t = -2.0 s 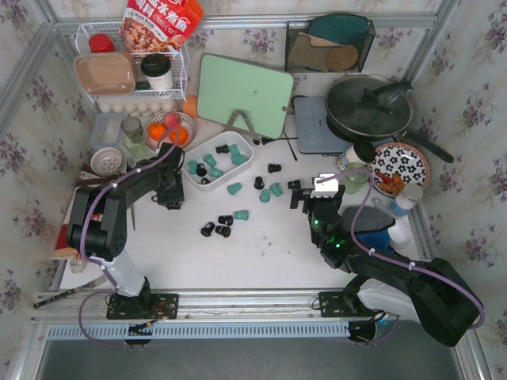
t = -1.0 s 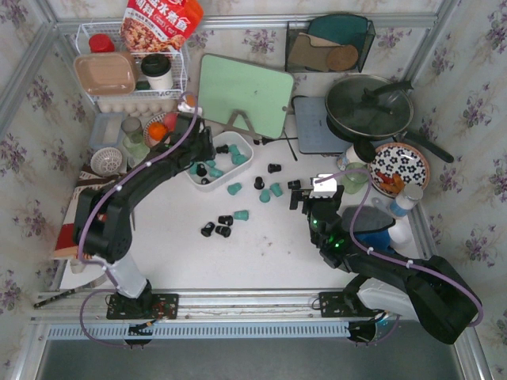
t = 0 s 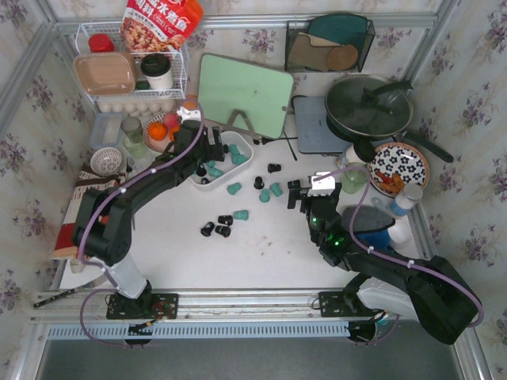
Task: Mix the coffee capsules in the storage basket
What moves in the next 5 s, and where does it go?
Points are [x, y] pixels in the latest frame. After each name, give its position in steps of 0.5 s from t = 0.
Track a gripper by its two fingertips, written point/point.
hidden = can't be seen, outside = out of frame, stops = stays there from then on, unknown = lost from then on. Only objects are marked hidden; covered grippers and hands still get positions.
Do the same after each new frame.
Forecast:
black coffee capsule: [294, 184] [294, 184] hidden hidden hidden hidden hidden hidden [225, 165] stops
robot's left gripper: [196, 151]/[221, 148] [162, 186]/[189, 183] [146, 203]/[171, 192] [144, 207]/[168, 194] [150, 209]/[173, 195] [151, 208]/[174, 194] [151, 207]/[174, 194] [152, 207]/[174, 194] [156, 194]/[181, 188] [161, 189]/[188, 194] [166, 185]/[193, 193]
robot's right gripper: [294, 186]/[323, 184] [287, 187]/[315, 184] [285, 173]/[310, 173] [287, 180]/[307, 179] [288, 183]/[303, 182] [284, 171]/[297, 170] [227, 140]/[239, 137] [212, 147]/[227, 143] [223, 155]/[241, 148] [245, 177]/[263, 171] [254, 195]/[268, 191]

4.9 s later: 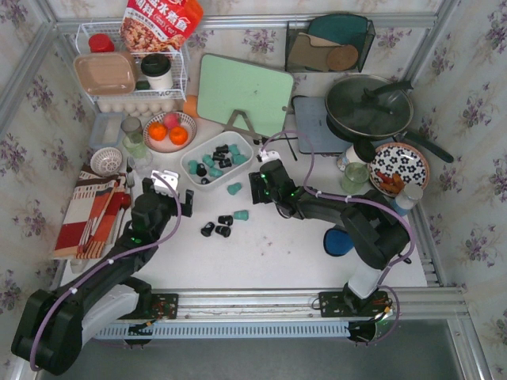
black coffee capsule: hidden [259, 183] hidden [259, 183] [259, 183] [259, 183] [259, 183] hidden hidden hidden [217, 165]
robot's right gripper: [252, 193]/[269, 188] [259, 195]/[266, 193] [252, 183]/[258, 181] [229, 150]/[235, 148] [232, 152]/[239, 150] [229, 150]/[242, 146] [246, 164]/[259, 161] [252, 177]/[262, 174] [254, 178]/[259, 176] [226, 148]/[232, 146] [211, 155]/[218, 153]

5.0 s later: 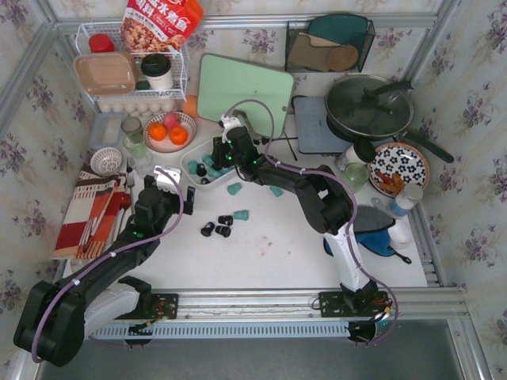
black coffee capsule: [208, 230] [208, 230] [208, 230] [208, 230] [208, 230] [208, 230] [208, 229] [208, 223] hidden [208, 161] [208, 163]
robot's left gripper: [166, 185]/[192, 192] [165, 185]/[192, 192] [149, 192]/[178, 189] [175, 211]/[194, 209] [190, 221]/[206, 223] [203, 222]/[213, 225] [205, 226]/[213, 228] [208, 226]/[213, 228] [208, 174]/[214, 175] [204, 154]/[210, 154] [191, 155]/[210, 155]
robot's right gripper: [211, 156]/[220, 153] [223, 154]/[237, 149] [274, 180]/[295, 173] [301, 194]/[325, 191] [304, 190]/[329, 189] [304, 190]/[329, 190] [304, 191]/[328, 190] [303, 191]/[327, 190] [302, 192]/[326, 191] stops

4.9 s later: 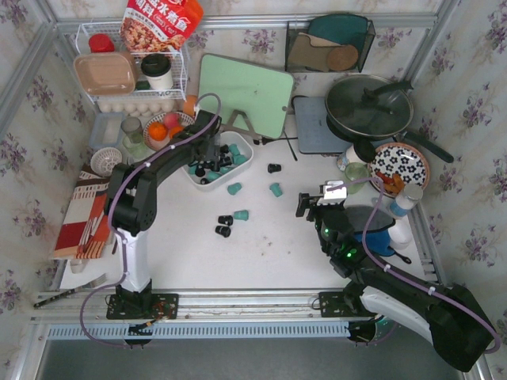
teal coffee capsule: [276, 189] [276, 189] hidden hidden hidden hidden hidden [237, 147] stops
robot's left gripper: [196, 156]/[212, 156] [184, 174]/[203, 173] [177, 199]/[197, 200] [174, 196]/[196, 196] [174, 195]/[198, 195] [173, 195]/[196, 195] [171, 195]/[194, 194] [171, 196]/[195, 195] stops
robot's right gripper: [300, 193]/[324, 191] [291, 197]/[313, 193] [276, 194]/[296, 190] [269, 189]/[285, 185] [272, 188]/[280, 186] [258, 165]/[266, 163] [228, 141]/[238, 138] [235, 150]/[251, 146] [252, 156]/[269, 153] [267, 160]/[284, 159] [267, 166]/[281, 165]

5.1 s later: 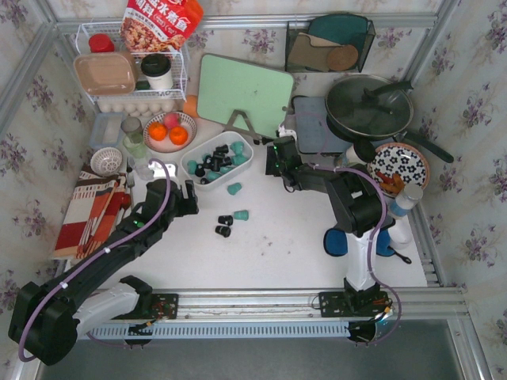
robot's left gripper: [173, 198]/[196, 198] [172, 197]/[196, 196] [172, 197]/[196, 196] [173, 198]/[197, 197] [178, 200]/[201, 199] [186, 204]/[208, 206] [197, 217]/[219, 222] [205, 225]/[227, 231] [213, 225]/[233, 232] [216, 228]/[233, 234] [221, 222]/[232, 226]
robot's right gripper: [268, 166]/[280, 166] [249, 153]/[261, 151] [219, 146]/[233, 142] [226, 152]/[245, 146] [264, 175]/[285, 169] [283, 186]/[307, 180] [288, 188]/[316, 183] stops

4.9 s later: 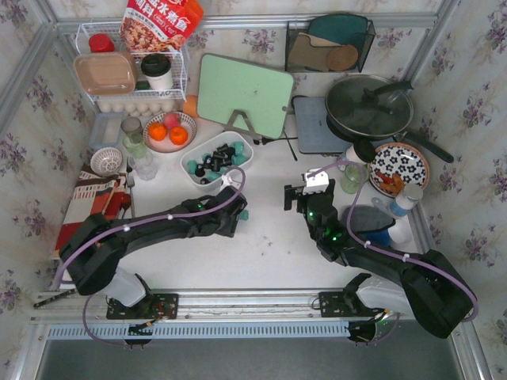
robot's left gripper: [221, 225]/[232, 229] [203, 177]/[215, 177] [193, 153]/[204, 151] [194, 159]/[210, 153] [205, 172]/[223, 171] [203, 201]/[221, 204] [207, 209]/[226, 211] [215, 204]/[233, 205] [209, 207]/[234, 210] [213, 213]/[235, 218] [219, 218]/[230, 220]
robot's right gripper: [289, 188]/[316, 184] [290, 187]/[318, 184] [291, 186]/[319, 183] [290, 186]/[318, 183] [290, 185]/[318, 183] [291, 185]/[319, 183] [287, 189]/[314, 186] [281, 188]/[308, 184] stops

